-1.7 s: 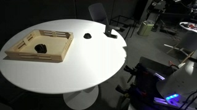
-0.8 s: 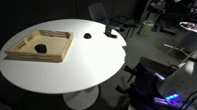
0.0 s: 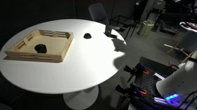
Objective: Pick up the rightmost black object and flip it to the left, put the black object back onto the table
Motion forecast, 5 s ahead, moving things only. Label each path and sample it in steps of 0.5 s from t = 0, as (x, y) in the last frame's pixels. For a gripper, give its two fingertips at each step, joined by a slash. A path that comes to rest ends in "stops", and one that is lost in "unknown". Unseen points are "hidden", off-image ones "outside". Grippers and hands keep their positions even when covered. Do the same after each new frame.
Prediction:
gripper: (137, 9)/(135, 10) (130, 7)/(127, 9) (124, 8)/(122, 9) (122, 11)/(120, 9) (122, 14)/(121, 11) (121, 18)/(119, 14) (120, 21)/(118, 17) (120, 22)/(118, 19) (118, 26)/(115, 22) (116, 28)/(114, 25) (116, 29)/(115, 25)

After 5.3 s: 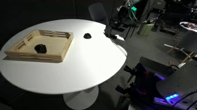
black metal angle bracket: (110, 33) (109, 34) (109, 34) (109, 34) (109, 34) (109, 34) (109, 34) (109, 34) (110, 33) (110, 32) (113, 27)
gripper: (116, 29)/(115, 26) (115, 28)/(115, 28) (115, 29)/(115, 28) (116, 30)/(115, 26) (115, 30)/(114, 24) (114, 31)/(113, 24) (114, 32)/(114, 26) (115, 30)/(115, 29) (115, 29)/(115, 29) (115, 28)/(115, 27) (119, 25)/(119, 25)

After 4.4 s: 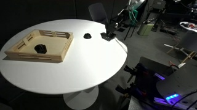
black metal angle bracket: (110, 32) (113, 28) (115, 24) (114, 22) (112, 23) (111, 25) (110, 26) (107, 27) (106, 29) (104, 30) (103, 30)
gripper: (115, 29)/(115, 28) (118, 26)/(118, 26) (121, 23)/(121, 23) (120, 22)/(120, 22) (117, 23)/(117, 23) (116, 25)/(116, 25) (114, 26)/(115, 27) (112, 27)/(112, 28) (111, 30)/(111, 30) (111, 30)/(111, 31) (111, 28)/(112, 31)

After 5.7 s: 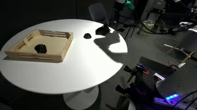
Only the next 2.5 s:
gripper: (113, 21)/(114, 25) (121, 12)/(119, 16) (128, 9)/(122, 12) (128, 8)/(121, 9) (130, 6)/(123, 8) (130, 5)/(124, 7)

